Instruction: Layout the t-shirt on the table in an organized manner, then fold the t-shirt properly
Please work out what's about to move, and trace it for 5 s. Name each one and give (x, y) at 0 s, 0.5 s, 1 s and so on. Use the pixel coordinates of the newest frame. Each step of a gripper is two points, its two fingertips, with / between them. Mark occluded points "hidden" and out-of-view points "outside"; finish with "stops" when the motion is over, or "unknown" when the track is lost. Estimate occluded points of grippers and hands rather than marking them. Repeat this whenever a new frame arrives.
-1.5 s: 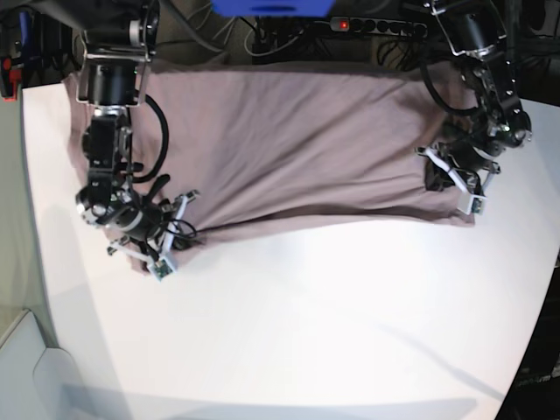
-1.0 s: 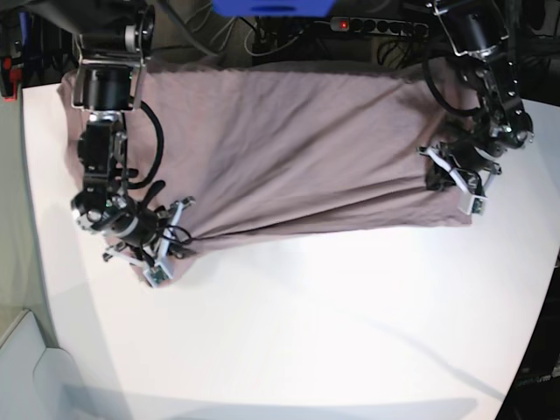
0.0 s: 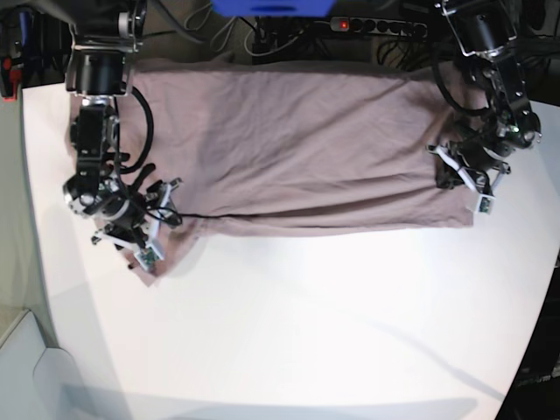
pink t-shirt: (263, 152) (263, 153) (263, 153) (262, 155) (262, 157) (262, 157) (262, 159) (262, 164) (262, 167) stops
robot's left gripper: (440, 183)/(439, 183) (440, 183)/(439, 183) (440, 183)/(439, 183) (440, 183)/(439, 183) (439, 183)/(439, 183) (440, 185)/(439, 184) (441, 195)/(441, 195) (433, 232)/(432, 232) (447, 301)/(446, 301) (464, 253)/(464, 253) (424, 203)/(423, 203)
robot's right gripper: (175, 224)/(153, 238) (178, 225)/(163, 234) (170, 237)/(169, 238) (187, 280)/(186, 281) (217, 286)/(216, 287) (203, 285)/(181, 302) (147, 229)/(146, 230) (146, 255)/(146, 255) (116, 294)/(115, 294) (109, 248)/(108, 249) (128, 193)/(127, 194)

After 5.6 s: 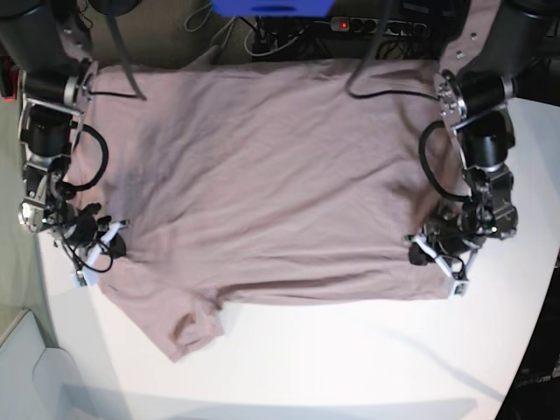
robot's left gripper: (411, 261)/(411, 261) (440, 281)/(439, 280) (400, 196)/(399, 196) (433, 180)/(433, 180) (480, 180)/(479, 180) (501, 189)/(500, 189) (409, 259)/(409, 259) (454, 233)/(454, 233) (527, 234)/(527, 234) (415, 222)/(415, 222) (393, 208)/(392, 208)
robot's right gripper: (121, 250)/(120, 250) (84, 263)/(83, 263) (135, 210)/(134, 211) (134, 196)/(133, 197) (107, 204)/(106, 204) (103, 204)/(102, 205) (104, 205)/(103, 205) (102, 203)/(101, 204) (102, 203)/(101, 203) (103, 196)/(102, 196) (112, 210)/(111, 210)

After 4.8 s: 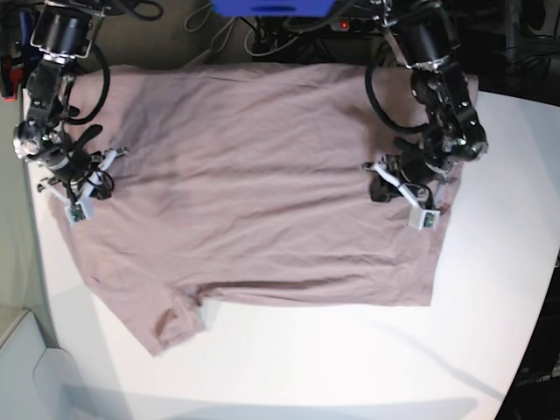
pink t-shirt: (248, 189) (253, 196) (254, 200) (255, 203) (255, 203) (254, 212) (253, 236) (252, 236) (251, 236) (250, 232) (253, 225)
robot's left gripper: (375, 200)/(375, 200) (401, 223)/(400, 223) (407, 253)/(406, 253) (457, 275)/(456, 275) (439, 192)/(439, 192) (423, 208)/(423, 208) (422, 254)/(422, 254) (445, 240)/(445, 240) (440, 188)/(439, 188) (444, 166)/(444, 166) (449, 150)/(449, 150)
robot's right gripper: (108, 198)/(107, 198) (119, 241)/(118, 241) (132, 266)/(132, 267) (82, 267)/(81, 267) (81, 192)/(80, 192) (86, 208)/(85, 208) (99, 246)/(98, 246) (59, 219)/(58, 219) (94, 180)/(93, 180) (101, 144)/(100, 144) (106, 124)/(105, 124)

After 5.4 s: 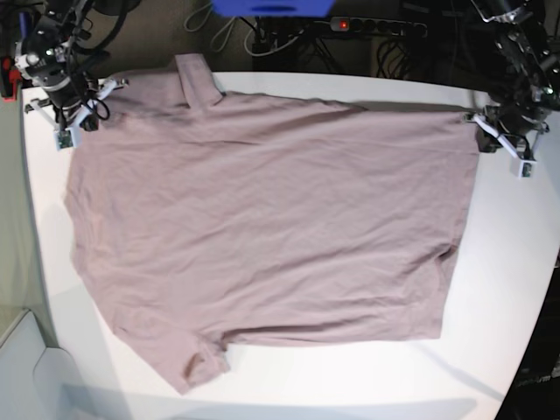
pink t-shirt: (255, 220) (255, 220) (255, 220) (255, 220) (255, 220) (255, 220) (255, 220) (255, 220) (255, 220) (251, 238) (252, 246)
robot's left gripper: (481, 152)/(481, 152) (497, 146)/(470, 140) (509, 131)/(485, 132) (503, 123)/(474, 125) (478, 131)/(464, 131) (468, 132)/(467, 132) (468, 132)/(467, 132) (468, 132)/(467, 132) (474, 141)/(473, 141) (477, 166)/(476, 166) (483, 217)/(482, 217)
robot's right gripper: (94, 129)/(93, 129) (90, 125)/(89, 125) (91, 122)/(74, 125) (82, 123)/(62, 125) (91, 108)/(68, 110) (109, 96)/(86, 97) (119, 85)/(97, 85) (122, 93)/(120, 93) (100, 122)/(99, 122) (75, 165)/(74, 165) (79, 180)/(78, 180)

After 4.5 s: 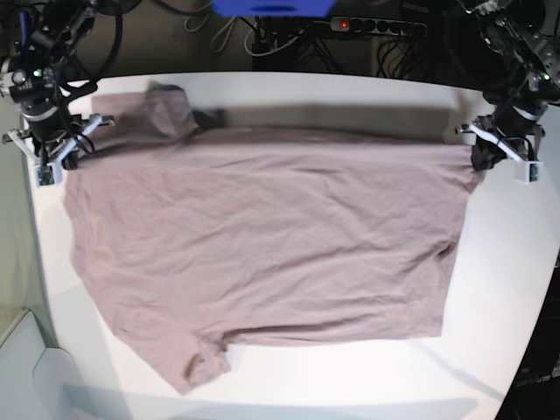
pink t-shirt: (251, 238) (252, 246) (252, 253) (253, 261) stops
robot's left gripper: (477, 166)/(476, 166) (483, 217)/(482, 217) (476, 230)/(475, 230) (474, 232)/(473, 232) (477, 245)/(476, 245) (473, 245)/(472, 245) (499, 238)/(461, 244) (482, 204)/(446, 212) (468, 212)/(455, 214) (463, 211)/(462, 211) (463, 207)/(462, 207)
robot's right gripper: (75, 165)/(74, 165) (79, 180)/(78, 180) (88, 213)/(87, 213) (93, 232)/(92, 233) (103, 248)/(102, 248) (110, 236)/(109, 236) (100, 233)/(78, 236) (106, 197)/(84, 201) (86, 190)/(64, 192) (82, 184)/(60, 186) (91, 182)/(71, 182)

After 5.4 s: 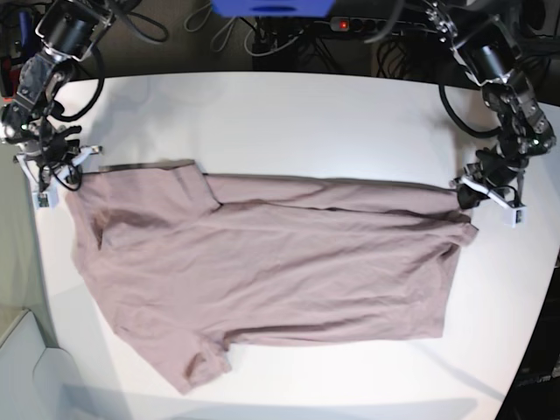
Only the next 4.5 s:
pink t-shirt: (253, 262) (257, 254) (257, 245) (256, 236) (254, 213) (251, 186) stops
robot's left gripper: (463, 207)/(462, 207) (479, 201)/(478, 201) (488, 245)/(486, 245) (488, 185)/(487, 185) (475, 134)/(473, 134) (467, 108)/(465, 108) (467, 109)/(465, 108) (505, 113)/(471, 110) (533, 139)/(498, 140) (532, 121)/(497, 121)
robot's right gripper: (79, 180)/(77, 180) (54, 202)/(52, 202) (56, 246)/(54, 247) (56, 183)/(54, 184) (43, 123)/(42, 123) (50, 106)/(48, 107) (53, 100)/(46, 101) (35, 90)/(12, 93) (37, 219)/(12, 222) (101, 288)/(78, 290)

